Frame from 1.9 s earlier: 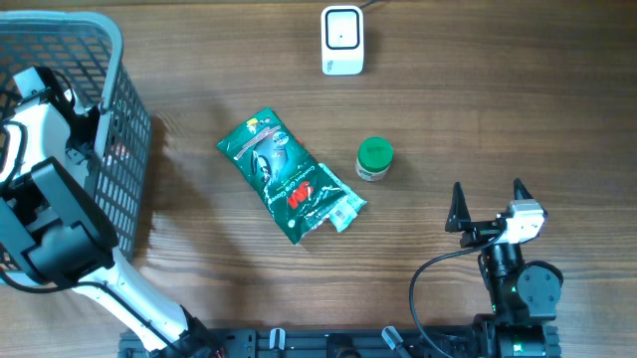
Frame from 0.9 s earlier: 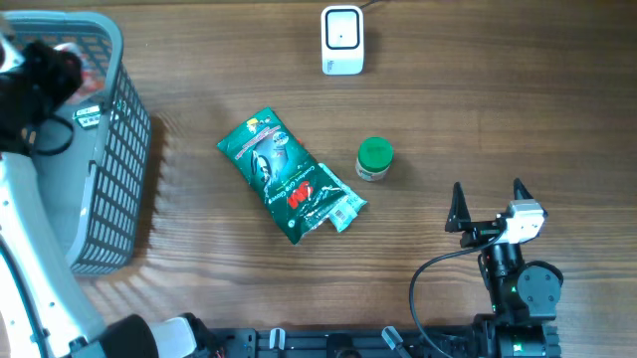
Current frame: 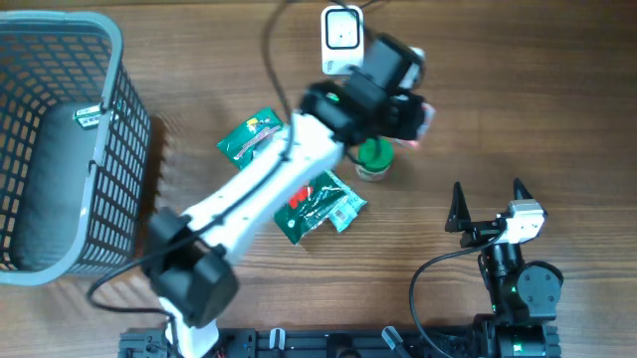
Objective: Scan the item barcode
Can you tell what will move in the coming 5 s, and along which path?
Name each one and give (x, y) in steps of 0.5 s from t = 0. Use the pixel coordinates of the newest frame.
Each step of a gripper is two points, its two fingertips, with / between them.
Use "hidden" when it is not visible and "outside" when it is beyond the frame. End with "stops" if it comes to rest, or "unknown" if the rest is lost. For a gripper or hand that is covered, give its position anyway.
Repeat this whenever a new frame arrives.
red tissue pack: (415, 124) (417, 151) (419, 179) (420, 195) stops
small green and white gum pack: (94, 115) (94, 115) (94, 115) (94, 115) (94, 115) (94, 115) (94, 115) hidden hidden hidden (73, 148)
robot's left gripper: (408, 113)/(422, 116) (436, 171)/(451, 170) (414, 184)/(437, 182) (362, 154)/(388, 150) (38, 96)/(84, 37) (26, 154)/(35, 97) (79, 152)/(84, 106) (95, 151)/(101, 108) (104, 146)/(107, 135) (101, 148)/(104, 138) (68, 84)/(72, 67)

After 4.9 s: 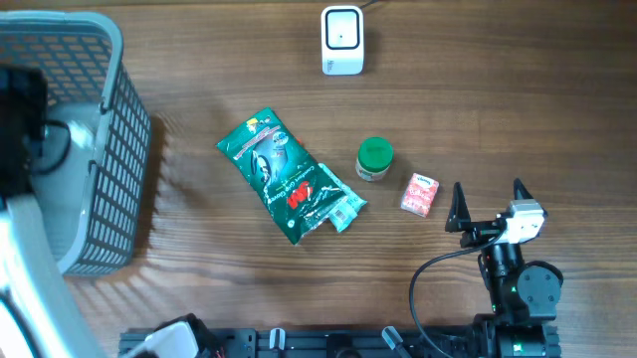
small green and white gum pack: (80, 132) (45, 209) hidden hidden hidden hidden hidden hidden hidden (49, 155) (207, 92)
grey plastic basket: (64, 147) (64, 147) (64, 147) (64, 147) (62, 152) (60, 159) (57, 165) stops
robot's left gripper: (28, 95)/(29, 77) (238, 87)/(253, 73) outside/(9, 87) (25, 223)/(0, 171) (52, 237)/(7, 213) (64, 243)/(20, 220) (68, 255)/(32, 241) (56, 245)/(48, 241) (70, 217)/(67, 214) outside (246, 102)/(250, 93)

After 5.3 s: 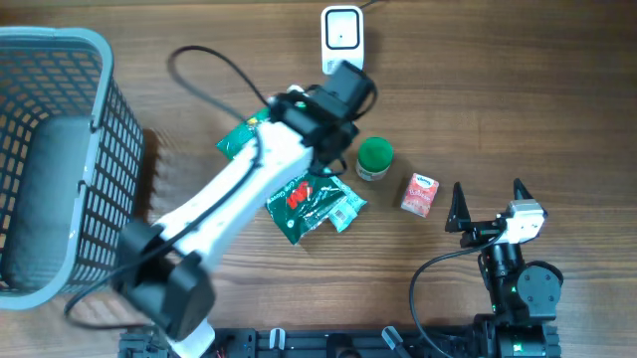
robot's left gripper: (326, 147)/(334, 140) (332, 168)/(341, 161) (253, 37)/outside (15, 29)/outside (44, 77)/(150, 82) outside/(69, 356) outside outside/(78, 278) (112, 209)/(187, 216) (163, 179)/(222, 188) (171, 183)/(228, 191)
robot's right gripper: (458, 184)/(513, 180) (458, 184)/(513, 180) (458, 184)/(513, 180) (458, 184)/(513, 180) (458, 184)/(513, 180) (458, 184)/(513, 181) (458, 184)/(513, 181) (449, 183)/(501, 171) (415, 191)/(451, 165) (413, 131)/(462, 127) (378, 135)/(417, 163)

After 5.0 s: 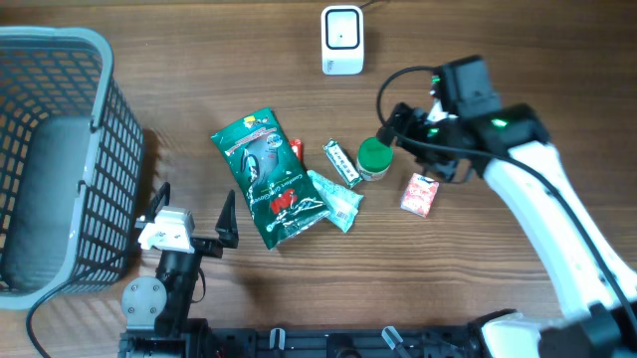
jar with green lid: (374, 159) (374, 159) (375, 159) (377, 160) (381, 160) (387, 159) (393, 159) (393, 159) (393, 158) (385, 164) (370, 175)
robot's left gripper: (171, 183)/(228, 191) (186, 206)/(237, 212) stops
robot's right gripper: (380, 133)/(420, 158) (386, 128)/(396, 178) (362, 136)/(369, 180) (365, 144)/(385, 165) (365, 147)/(395, 152) (379, 156)/(413, 161) (373, 160)/(419, 163) (374, 158)/(419, 157) (376, 166)/(412, 164) (374, 170)/(405, 170) (346, 176)/(376, 188)

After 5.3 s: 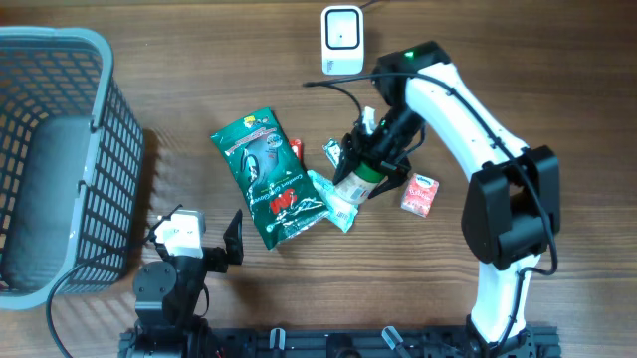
jar with green lid: (359, 182) (332, 208) hidden hidden hidden hidden (577, 92) (635, 177) (635, 187) (633, 181) (633, 181)
robot's right gripper: (335, 185)/(365, 196) (306, 218)/(338, 221) (328, 199)/(363, 195) (337, 40)/(375, 42) (335, 2)/(367, 5) (326, 14)/(358, 13) (523, 48)/(558, 59) (632, 166)/outside outside (569, 72)/(596, 117) (394, 158)/(430, 171)

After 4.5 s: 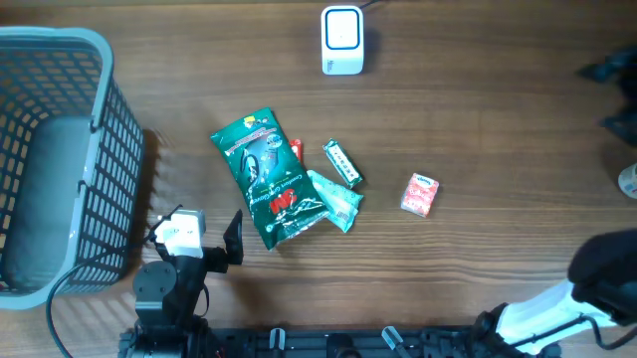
red tissue pack: (420, 195) (420, 195) (420, 195) (420, 195) (409, 197) (377, 196) (371, 195) (363, 178) (371, 192) (381, 202) (408, 216)
robot's right gripper: (569, 72)/(596, 117) (394, 158)/(430, 171) (403, 174)/(431, 186) (402, 172)/(427, 182) (415, 184)/(418, 184) (391, 202)/(392, 204) (377, 187)/(377, 189) (368, 181)/(369, 184) (381, 204)/(381, 205) (390, 206)/(391, 207) (403, 215)/(405, 218)

